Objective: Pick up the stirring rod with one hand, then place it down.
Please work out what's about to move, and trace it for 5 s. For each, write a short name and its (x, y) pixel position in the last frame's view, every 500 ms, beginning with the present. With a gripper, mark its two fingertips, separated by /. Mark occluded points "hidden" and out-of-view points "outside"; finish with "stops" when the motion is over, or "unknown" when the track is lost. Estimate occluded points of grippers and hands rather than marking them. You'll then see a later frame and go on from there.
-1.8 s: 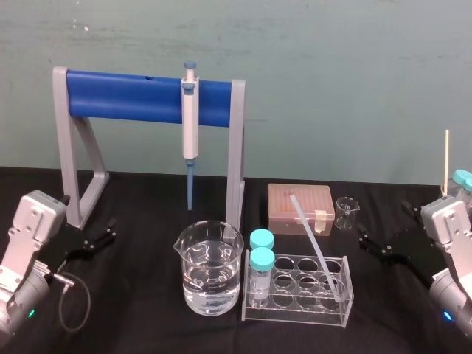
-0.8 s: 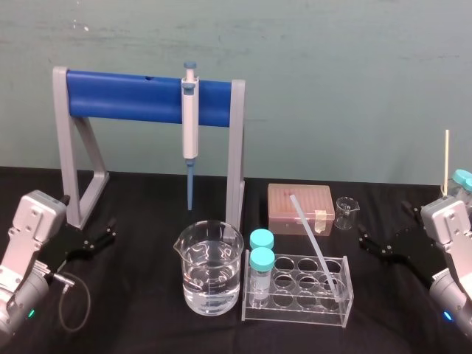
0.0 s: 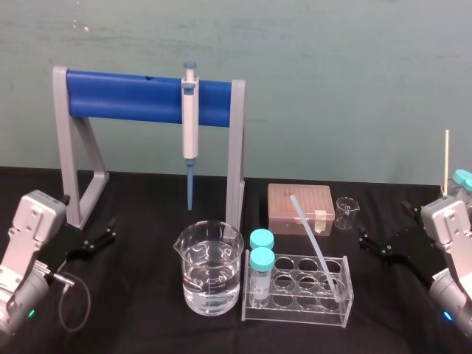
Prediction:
robot's right gripper: (360, 223)/(401, 203) (360, 218)/(401, 198) (348, 189)/(392, 164) (300, 207)/(338, 172) (280, 215)/(314, 180) (278, 216)/(310, 185) (277, 220)/(307, 192) (276, 222)/(306, 193) (277, 219)/(303, 195) (286, 213)/(296, 202) (292, 210)/(295, 207)

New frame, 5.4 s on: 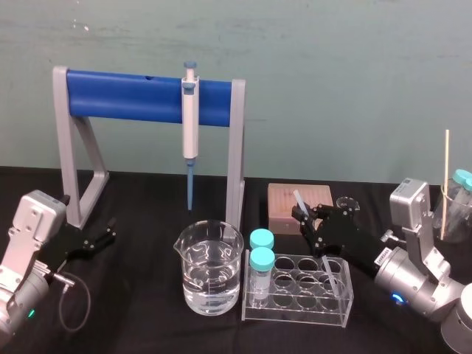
translucent white stirring rod: (319, 244) (326, 215) (341, 185) (354, 178) stops
robot's right gripper: (293, 208)/(296, 205) (303, 178)/(306, 175) (328, 136)/(332, 133) (345, 137)/(349, 134) stops

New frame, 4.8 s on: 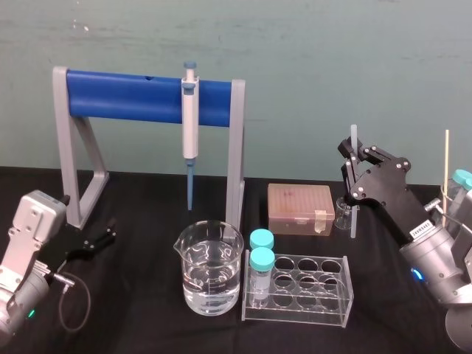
translucent white stirring rod: (354, 181) (354, 181) (341, 195) (328, 212) (323, 226) (319, 238) (319, 241) (319, 243) stops
robot's right gripper: (343, 140)/(348, 137) (343, 140)/(348, 137) (328, 154)/(332, 152) (313, 171)/(317, 169) (302, 191)/(306, 189) (299, 200)/(302, 197) (305, 198)/(308, 195) (302, 198)/(307, 194) (293, 203)/(312, 187) (287, 209)/(319, 183) (307, 184)/(344, 159)

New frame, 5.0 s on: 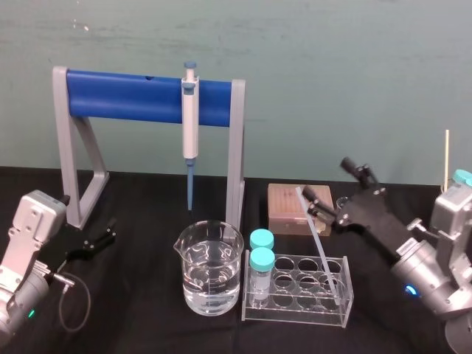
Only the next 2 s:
robot's right gripper: (307, 184)/(344, 159) (360, 181)/(401, 166) (368, 212)/(407, 202) stops

